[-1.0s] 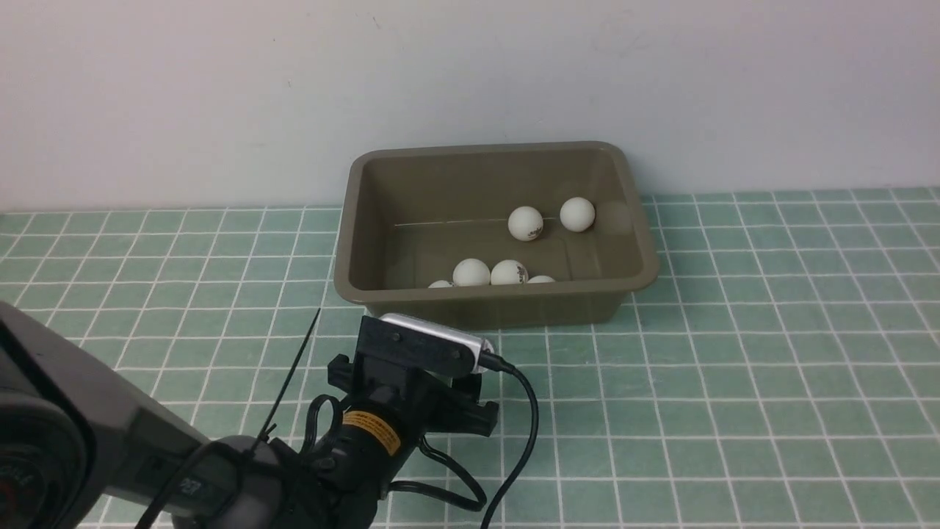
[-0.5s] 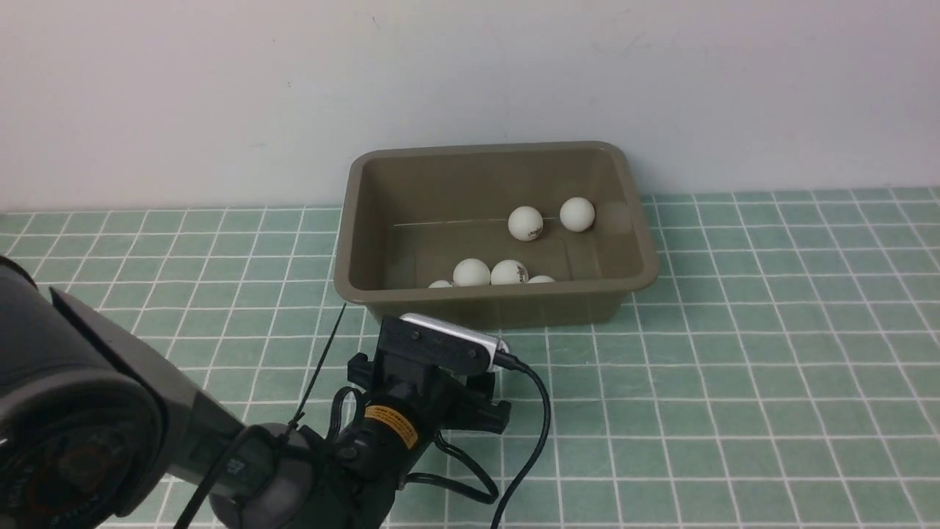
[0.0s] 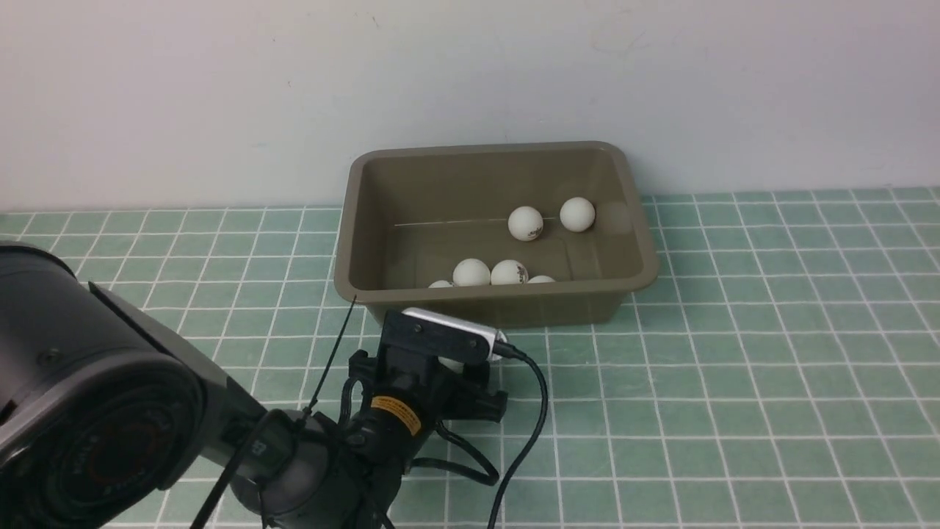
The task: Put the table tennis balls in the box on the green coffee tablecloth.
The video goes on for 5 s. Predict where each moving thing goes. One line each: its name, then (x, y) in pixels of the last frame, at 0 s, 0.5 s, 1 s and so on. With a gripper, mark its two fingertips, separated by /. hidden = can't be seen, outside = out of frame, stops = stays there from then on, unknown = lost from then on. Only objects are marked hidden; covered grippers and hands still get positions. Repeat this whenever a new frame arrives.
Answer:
white table tennis ball: hidden hidden hidden hidden hidden hidden hidden hidden (400, 246) (401, 222) (401, 222)
robot's left gripper: (478, 299)/(512, 308) (469, 315)/(505, 327) (531, 190)/(569, 200) (468, 110)/(506, 115) (439, 175)/(473, 184) (443, 186)/(474, 200) (442, 173)/(480, 192) (446, 71)/(471, 83) (334, 75)/(334, 75) (202, 286)/(202, 286) (146, 340)/(146, 340)

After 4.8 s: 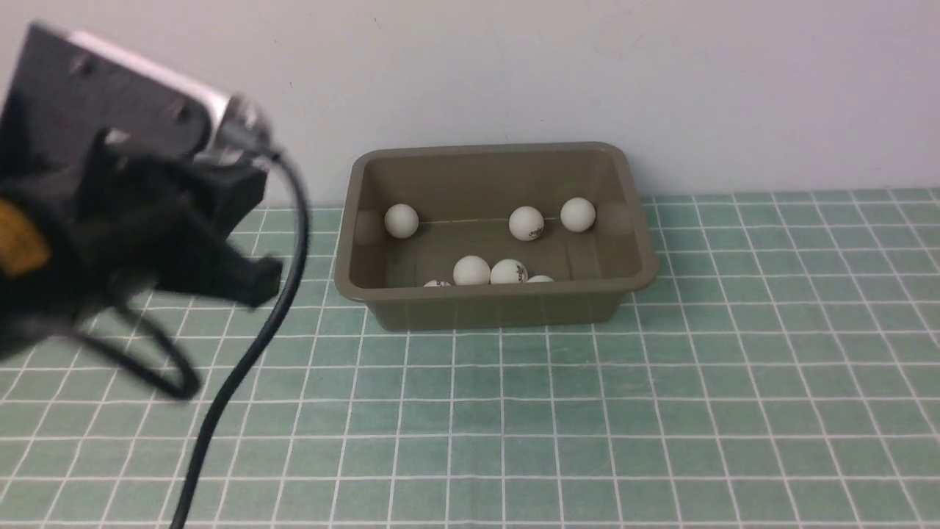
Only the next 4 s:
robot's left gripper: (160, 345)/(160, 345) (123, 338)/(123, 338) (45, 454)/(45, 454) (66, 474)/(66, 474) stops

